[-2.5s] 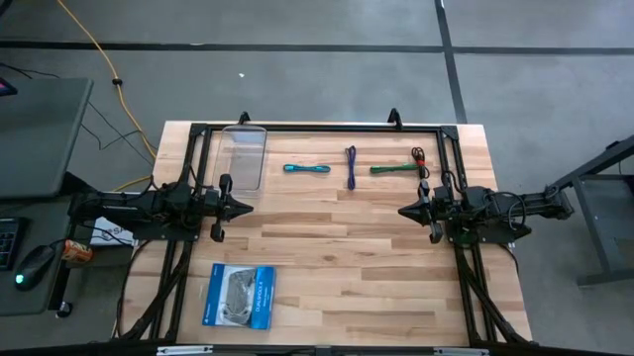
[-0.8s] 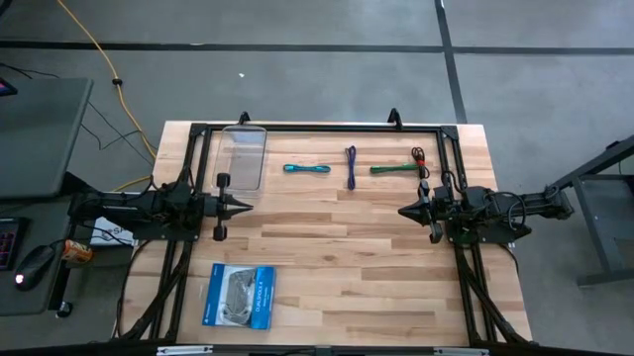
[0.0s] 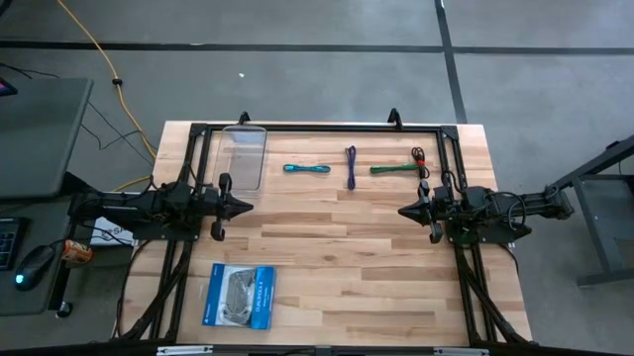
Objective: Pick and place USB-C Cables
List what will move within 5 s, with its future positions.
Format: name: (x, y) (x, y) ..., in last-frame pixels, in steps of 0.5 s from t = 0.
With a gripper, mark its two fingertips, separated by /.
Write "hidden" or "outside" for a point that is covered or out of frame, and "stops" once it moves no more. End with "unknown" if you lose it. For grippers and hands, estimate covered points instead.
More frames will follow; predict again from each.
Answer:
robot's left gripper: (253, 208)/(253, 208) (253, 208)/(253, 209) (254, 199)/(253, 209) (254, 198)/(253, 210) (245, 180)/(243, 192) (247, 172)/(246, 187) (249, 172)/(248, 186) (277, 176)/(276, 190) (292, 171)/(291, 184) stops

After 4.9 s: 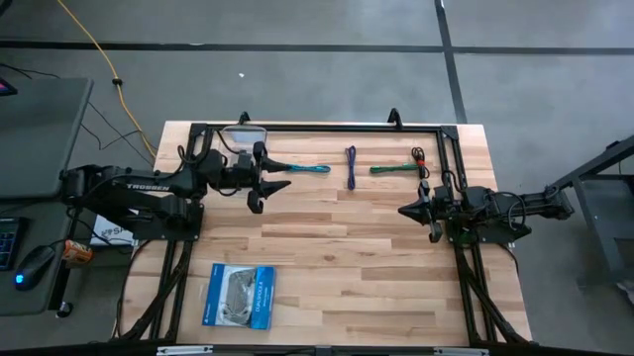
robot's right gripper: (398, 210)/(398, 210) (399, 211)/(398, 207) (399, 215)/(397, 201) (413, 197)/(411, 181) (418, 178)/(419, 160) (412, 178)/(414, 161) (412, 177)/(414, 160) (419, 121)/(434, 112) (425, 119)/(442, 114) (428, 138)/(444, 133) (419, 150)/(433, 148)

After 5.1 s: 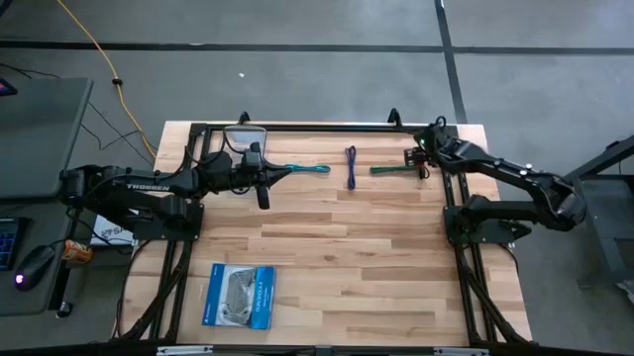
black cable with red strap: (420, 163) (420, 163) (420, 163) (419, 164) (418, 165) (417, 164) (418, 154) (413, 139) (395, 155) (389, 189) (407, 195)
robot's right gripper: (419, 154)/(433, 152) (417, 158)/(430, 158) (411, 160)/(424, 160) (410, 161)/(423, 161) (414, 161)/(418, 161) (415, 161)/(419, 161) (411, 148)/(415, 148) (412, 132)/(415, 131) (383, 153)/(385, 150) (379, 196)/(378, 191) (405, 198)/(404, 193)

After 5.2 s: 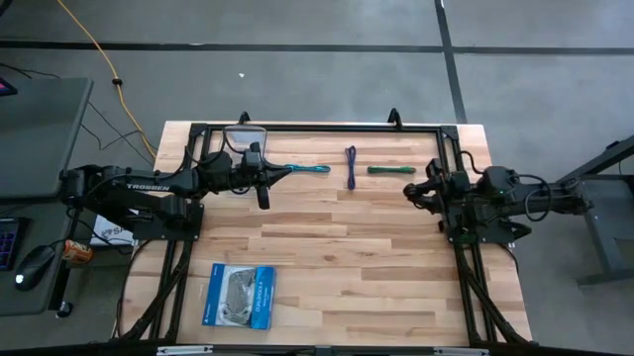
black cable with red strap: (414, 197) (409, 191) (378, 189) (359, 185) (348, 193) (344, 197) (337, 202) (328, 204) (326, 204) (323, 201) (315, 197)
robot's left gripper: (292, 170)/(292, 170) (296, 174)/(296, 174) (301, 181)/(301, 182) (323, 194)/(323, 198) (332, 187)/(333, 201) (331, 186)/(333, 204) (332, 191)/(333, 209) (332, 191)/(334, 209) (333, 199)/(333, 203) (333, 201)/(333, 201) (319, 193)/(319, 193)
robot's right gripper: (407, 197)/(406, 192) (401, 192)/(401, 187) (372, 188)/(372, 183) (353, 187)/(353, 183) (341, 197)/(341, 192) (336, 204)/(336, 199) (332, 204)/(332, 199) (320, 210)/(320, 205) (321, 209)/(320, 205) (321, 214)/(320, 201) (344, 200)/(347, 184)

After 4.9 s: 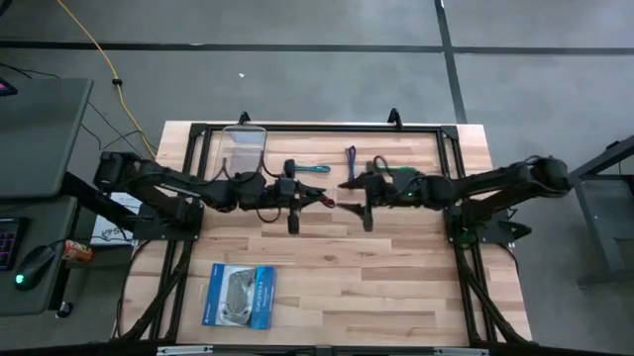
black cable with red strap: (321, 198) (293, 195) (287, 199) (262, 174) (237, 148) (238, 159) (237, 166) (234, 170) (234, 175) stops
robot's left gripper: (325, 194)/(325, 195) (293, 189)/(293, 189) (290, 193)/(290, 194) (269, 147)/(270, 147) (240, 129)/(241, 130) (244, 147)/(245, 148) (249, 157)/(249, 157) (247, 167)/(247, 168) (247, 171)/(247, 171) stops
robot's right gripper: (337, 204)/(338, 187) (375, 190)/(377, 174) stops

